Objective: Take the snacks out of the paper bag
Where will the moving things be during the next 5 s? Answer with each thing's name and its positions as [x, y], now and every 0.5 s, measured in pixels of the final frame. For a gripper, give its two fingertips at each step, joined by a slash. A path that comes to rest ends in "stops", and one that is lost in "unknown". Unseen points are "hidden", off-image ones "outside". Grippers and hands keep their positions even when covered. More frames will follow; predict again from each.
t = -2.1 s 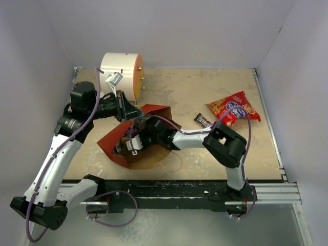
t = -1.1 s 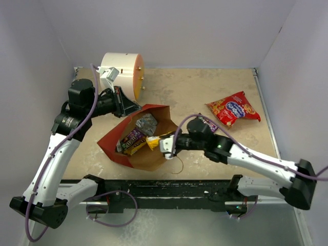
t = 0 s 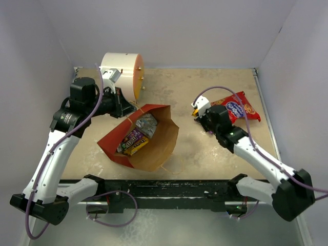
yellow M&M's packet: [197, 113] [197, 126] [199, 129] [199, 129] hidden [199, 129] stops
yellow M&M's packet: [136, 147] [137, 147] [137, 147] [138, 147] [138, 147] hidden hidden hidden hidden hidden [174, 125]
robot's left gripper: [136, 108]/[136, 108] [140, 109]/[140, 109] [144, 112]/[144, 112] [145, 111]/[145, 111] [144, 111]/[144, 111] [143, 112]/[143, 112] [143, 111]/[143, 111] [142, 112]/[142, 112] [140, 112]/[140, 112] [139, 111]/[139, 111] [135, 111]/[135, 111]
robot's right gripper: [201, 119]/[203, 118] [196, 126]/[198, 125] [194, 127]/[200, 121] [176, 137]/[178, 126] [156, 154]/[154, 143] [144, 157]/[140, 147] [136, 151]/[133, 142] [135, 147]/[135, 144] [137, 142]/[137, 141] [150, 139]/[150, 138] [180, 125]/[180, 125]

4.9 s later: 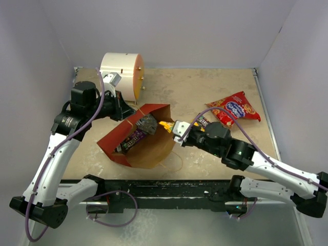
yellow M&M's packet: [170, 127] [201, 114] hidden hidden [211, 118] stops
dark brown snack bar: [118, 148] [118, 148] [120, 149] [121, 149] [121, 150] [122, 150] [123, 151] [123, 151] hidden [117, 147] [113, 141]
robot's left gripper: [136, 111]/[136, 111] [135, 111]/[135, 111] [138, 112]/[138, 112] [140, 111]/[140, 111] [141, 111]/[141, 111] [143, 113]/[143, 113] [144, 116]/[144, 116] [144, 116]/[144, 116] [141, 117]/[141, 117] [142, 116]/[142, 116] [144, 114]/[144, 114]
robot's right gripper: [174, 127]/[175, 126] [202, 116]/[202, 116] [207, 119]/[207, 119] [206, 117]/[208, 116] [198, 111]/[203, 107] [178, 129]/[182, 121] [163, 148]/[163, 138] [140, 154]/[138, 144] [135, 152]/[132, 142] [131, 150]/[127, 139] [126, 143]/[124, 133]

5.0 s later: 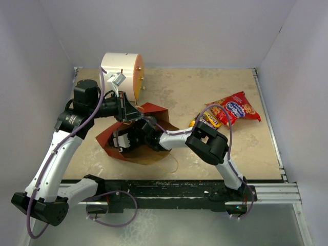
red paper bag: [137, 135] [136, 132] [137, 132] [142, 131] [140, 129] [135, 133] [136, 131] [139, 133] [141, 134] [143, 135] [144, 136]
dark brown snack bar: [112, 141] [111, 137] [114, 137] [121, 138] [118, 138] [118, 144] [118, 144] [120, 147] [121, 148] [121, 148] hidden
small silver snack packet: [149, 123] [148, 120] [147, 119] [149, 119] [148, 121] [145, 122] [140, 127] [139, 137] [140, 137] stops
grey foil snack packet: [148, 120] [147, 117] [146, 116] [149, 116] [148, 117] [145, 118] [139, 117] hidden [142, 123] stops
robot's left gripper: [144, 114]/[144, 114] [142, 114]/[142, 114] [139, 111]/[139, 111] [136, 107]/[136, 107] [131, 98]/[131, 98] [121, 91]/[121, 91] [134, 101]/[134, 101] [139, 106]/[139, 106] [137, 108]/[137, 108] [139, 107]/[139, 107] [148, 112]/[148, 112]
robot's right gripper: [126, 142]/[124, 133] [126, 138]/[126, 135] [130, 137]/[130, 135] [135, 137]/[134, 135] [139, 138]/[139, 137] [133, 132]/[133, 131] [133, 131]/[133, 130] [162, 127]/[162, 126] [197, 107]/[198, 106] [198, 118]/[198, 117] [196, 115]/[201, 111]

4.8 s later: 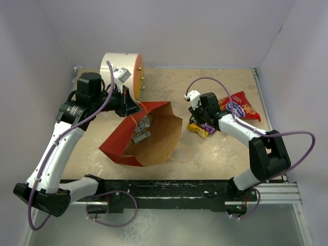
red paper bag: [144, 135] [145, 137] [145, 138] [143, 142] [143, 145] [142, 147] [140, 148] [139, 147] [141, 146] [143, 142] [141, 139]
small silver snack packet: [141, 137] [143, 137] [143, 137] [145, 140] [144, 144] hidden hidden hidden hidden [148, 131] [143, 131]
grey foil snack packet: [142, 124] [144, 126] [145, 126] [146, 133] [147, 137] [147, 136] hidden hidden [149, 132] [150, 128] [147, 126]
robot's left gripper: [143, 109]/[143, 109] [153, 115]/[153, 115] [152, 119]/[152, 119] [149, 122]/[149, 122] [142, 129]/[142, 129] [145, 127]/[145, 127] [147, 124]/[147, 124] [141, 128]/[141, 128] [142, 127]/[142, 127] [143, 124]/[143, 124] [142, 124]/[142, 124]
robot's right gripper: [196, 118]/[199, 115] [189, 111]/[195, 103] [154, 154]/[152, 143] [130, 176]/[127, 167] [137, 165]/[137, 154] [124, 162]/[122, 148] [115, 156]/[110, 142] [125, 147]/[123, 136] [124, 151]/[125, 136] [115, 144]/[125, 130] [117, 141]/[124, 132]

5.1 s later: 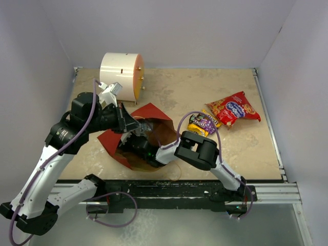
red paper bag: [140, 138] [138, 144] [139, 145] [136, 144] stops
dark brown snack bar: hidden hidden hidden [149, 141] [176, 126] [193, 119] [197, 120] [201, 124] stops
small silver snack packet: [142, 131] [143, 134] [144, 137] [142, 141] [141, 142] [141, 142] [140, 142] [140, 142] [140, 142] [140, 142] hidden
robot's left gripper: [142, 125]/[142, 125] [137, 126]/[137, 126] [135, 125]/[135, 125] [133, 123]/[133, 123] [130, 125]/[130, 125] [134, 125]/[134, 125] [140, 122]/[140, 122] [140, 120]/[140, 120] [144, 118]/[144, 118] stops
robot's right gripper: [118, 140]/[123, 134] [122, 139]/[123, 138] [126, 147]/[126, 145] [139, 146]/[139, 143] [180, 134]/[181, 132] [200, 119]/[202, 118] [202, 120]/[203, 119] [196, 117]/[204, 107] [177, 133]/[184, 117] [149, 164]/[149, 145] [142, 158]/[139, 142]

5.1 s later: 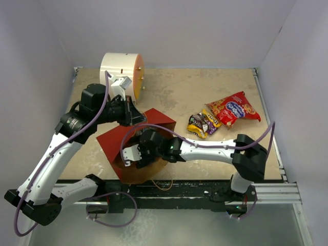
red paper bag: [136, 146] [137, 144] [138, 142] stops
small silver snack packet: hidden hidden hidden [147, 135] [165, 133] [194, 118] hidden hidden hidden hidden [206, 113]
grey foil snack packet: [145, 132] [145, 129] [146, 127] stops
robot's left gripper: [146, 119]/[146, 119] [147, 117]/[147, 117] [147, 116]/[147, 116] [145, 112]/[145, 112] [145, 108]/[145, 108] [144, 108]/[144, 108] [147, 109]/[147, 109] stops
robot's right gripper: [142, 156]/[138, 140] [142, 148]/[139, 141] [141, 140]/[141, 140] [150, 141]/[150, 141] [167, 142]/[167, 142] [195, 121]/[195, 121] [208, 107]/[208, 107] [207, 110]/[207, 110] [203, 117]/[209, 111] [197, 117]/[209, 108] [167, 134]/[176, 122]

